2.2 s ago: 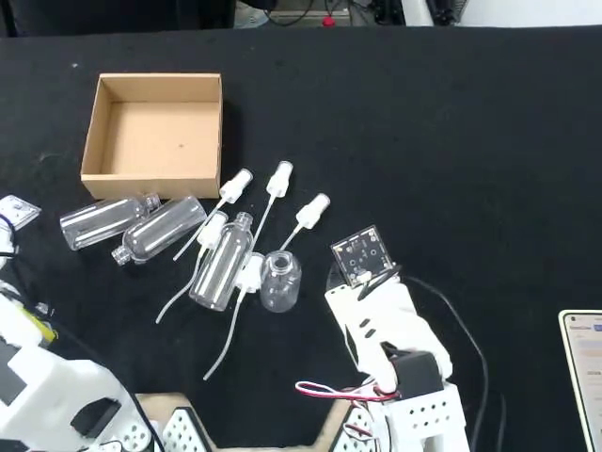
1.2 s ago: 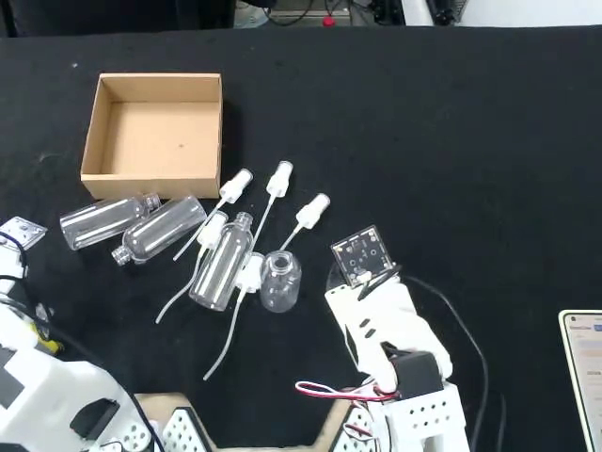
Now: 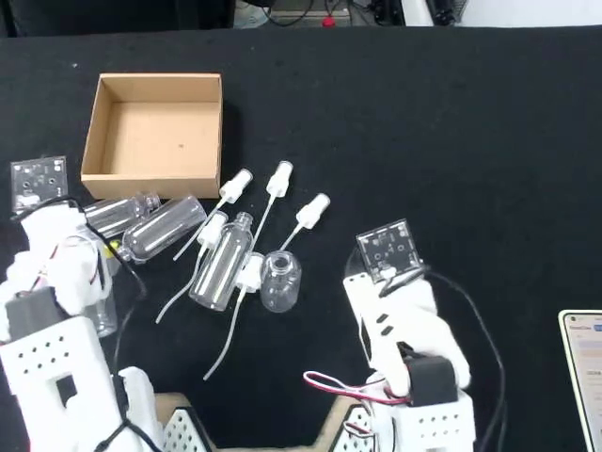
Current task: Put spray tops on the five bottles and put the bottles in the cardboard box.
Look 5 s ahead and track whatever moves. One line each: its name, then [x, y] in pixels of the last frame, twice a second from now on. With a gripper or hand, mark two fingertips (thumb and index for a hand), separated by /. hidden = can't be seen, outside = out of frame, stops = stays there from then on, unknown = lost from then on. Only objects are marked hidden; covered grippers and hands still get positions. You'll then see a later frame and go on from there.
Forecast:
clear plastic bottle: [95, 294] [127, 280] [136, 274] [138, 272] [139, 271] [139, 271] [139, 271] [140, 271] [140, 271] [132, 205] [170, 202]
white spray top with tube: [303, 223] [303, 223] [303, 223] [303, 223] [303, 223] [303, 223] [306, 222] [311, 177] [316, 103] [315, 68] [282, 56]
clear plastic bottle: [280, 282] [280, 282] [280, 282] [280, 282] [280, 282] [280, 282] [284, 283] [289, 285] [295, 287] stops
left gripper: [68, 254]/[118, 242] [98, 238]/[150, 233] [102, 234]/[156, 231] [102, 230]/[155, 227] [102, 230]/[157, 229] [103, 231]/[157, 230] [103, 231]/[157, 230] [103, 231]/[157, 231] [103, 233]/[158, 233] [104, 177]/[159, 169] [146, 172]/[201, 174]
right gripper: [356, 248]/[386, 235] [368, 215]/[399, 204] [348, 185]/[380, 175] [321, 203]/[352, 198] [302, 204]/[333, 208] [301, 204]/[328, 214] [307, 205]/[326, 214] [313, 158]/[328, 164] [317, 80]/[333, 83] [309, 38]/[340, 36] [274, 23]/[310, 21]

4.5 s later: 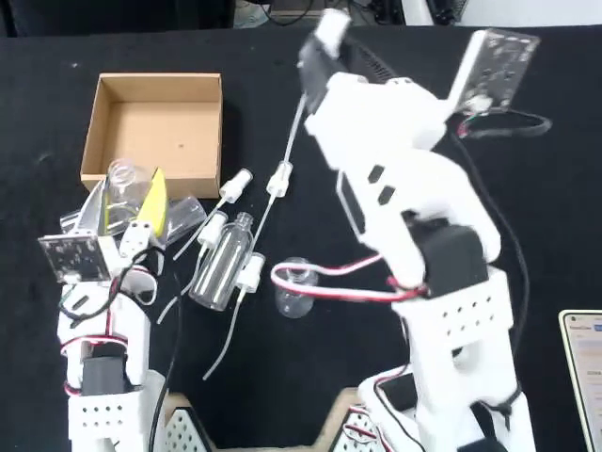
clear plastic bottle: [132, 205] [170, 202] [209, 198] [224, 199] [224, 201] [224, 203] [224, 204] [226, 208] [227, 212] [193, 203] [131, 179]
white spray top with tube: [315, 68] [282, 56] [249, 44] [228, 75] [222, 94] [222, 111] [222, 143] [224, 161] [226, 179] [189, 180] [119, 157]
left gripper: [104, 177]/[159, 169] [146, 172]/[201, 174] [188, 166]/[242, 179] [206, 166]/[259, 183] [207, 168]/[260, 185] [207, 169]/[260, 186] [207, 170]/[260, 187] [208, 174]/[261, 189] [208, 177]/[262, 191] [170, 172]/[225, 178] [98, 152]/[157, 145]
right gripper: [309, 38]/[340, 36] [274, 23]/[310, 21] [238, 8]/[280, 6] [212, 48]/[252, 35] [203, 73]/[241, 54] [203, 92]/[238, 74] [204, 130]/[230, 113] [247, 134]/[271, 118] [289, 137]/[311, 123] [335, 148]/[358, 140] [372, 164]/[399, 163]

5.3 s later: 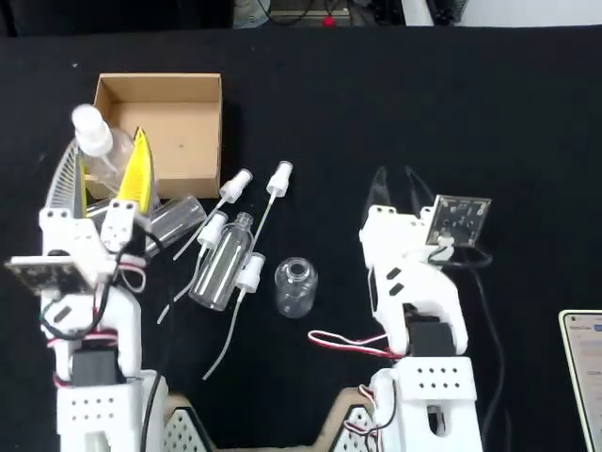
clear plastic bottle: [117, 169] [109, 119] [109, 95] [112, 95] [112, 94] [109, 91] [110, 94] [111, 95] [111, 95] [108, 90] [110, 88]
white spray top with tube: [100, 145] [95, 84] [97, 60] [101, 62] [101, 60] [98, 58] [101, 62] [101, 63] [102, 63] [93, 62] [86, 66]
left gripper: [76, 137]/[139, 128] [75, 84]/[130, 75] [80, 61]/[127, 53] [85, 64]/[128, 56] [86, 67]/[127, 56] [84, 64]/[123, 53] [85, 65]/[126, 57] [84, 68]/[127, 57] [84, 70]/[128, 57] [71, 69]/[113, 54] [57, 69]/[94, 53]
human hand: outside outside [28, 440]/[0, 386] [37, 423]/[10, 360] [44, 402]/[16, 335] [43, 399]/[15, 345] [36, 404]/[9, 362] [30, 410]/[6, 355] [24, 417]/[3, 348] outside outside

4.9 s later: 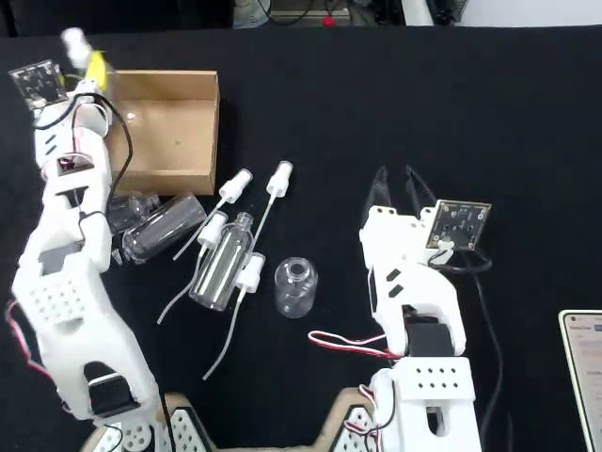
clear plastic bottle: [105, 86] [129, 98] [134, 98] [134, 96] [134, 96] [136, 93] [137, 92] [139, 95] [138, 103] [144, 121] [128, 102]
white spray top with tube: [85, 60] [91, 88] [93, 92] [94, 90] [94, 90] hidden hidden hidden hidden hidden hidden
left gripper: [58, 68]/[98, 51] [51, 74]/[77, 63] [47, 68]/[78, 38] [63, 67]/[99, 24] [94, 79]/[132, 37] [102, 83]/[135, 45] [106, 85]/[139, 55] [109, 83]/[136, 61] [107, 83]/[128, 66] [112, 96]/[131, 81] [96, 75]/[119, 55]
human hand: outside outside outside [34, 440]/[21, 399] [60, 450]/[66, 390] [75, 439]/[73, 379] [81, 428]/[79, 373] [78, 428]/[72, 370] [62, 441]/[56, 377] [56, 450]/[59, 417] outside

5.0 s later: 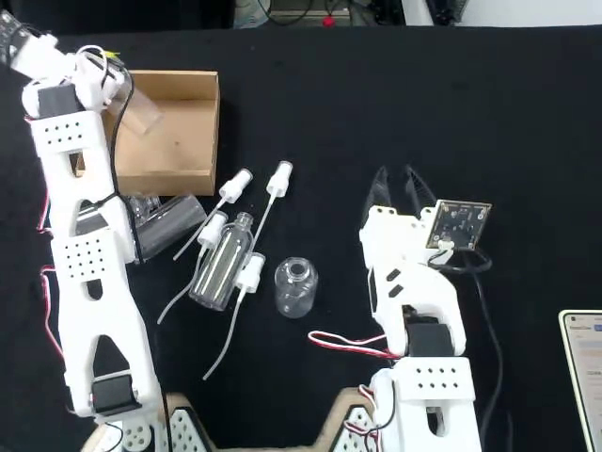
clear plastic bottle: [128, 102] [89, 91] [55, 78] [52, 60] [102, 93] [107, 101] [111, 109] [110, 117] [23, 133] [9, 189] [29, 222]
left gripper: [96, 75]/[119, 55] [51, 66]/[72, 37] [13, 54]/[31, 18] [15, 32]/[30, 8] [77, 67]/[103, 44] [88, 72]/[119, 53] [99, 76]/[135, 61] [105, 82]/[146, 71] [20, 83]/[32, 65] [0, 141]/[25, 124] [12, 185]/[49, 170]
right gripper: [382, 167]/[407, 165] [382, 167]/[407, 165] [382, 167]/[407, 165] [382, 167]/[407, 165] [381, 167]/[406, 165] [377, 169]/[402, 167] [372, 172]/[397, 170] stops

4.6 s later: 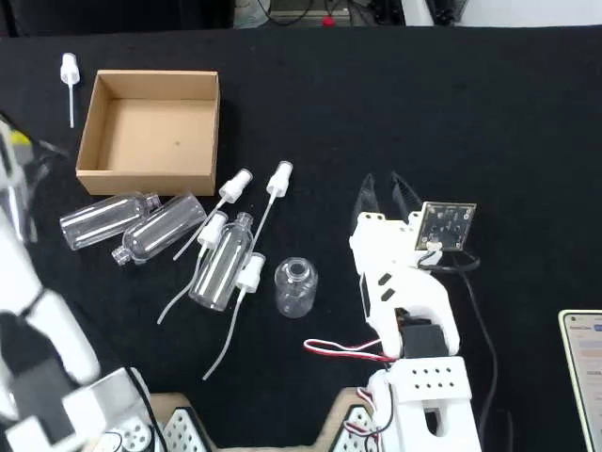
clear plastic bottle: [11, 202] [34, 227] [57, 251] [71, 237] [66, 262] [69, 272] stops
left gripper: [0, 155]/[30, 139] [15, 192]/[53, 177] [30, 228]/[77, 215] [39, 226]/[103, 204] [11, 216]/[49, 191] [0, 184]/[13, 153] [1, 137]/[32, 102] [24, 116]/[63, 88] [46, 114]/[82, 92] [56, 112]/[87, 93] [61, 110]/[75, 102]

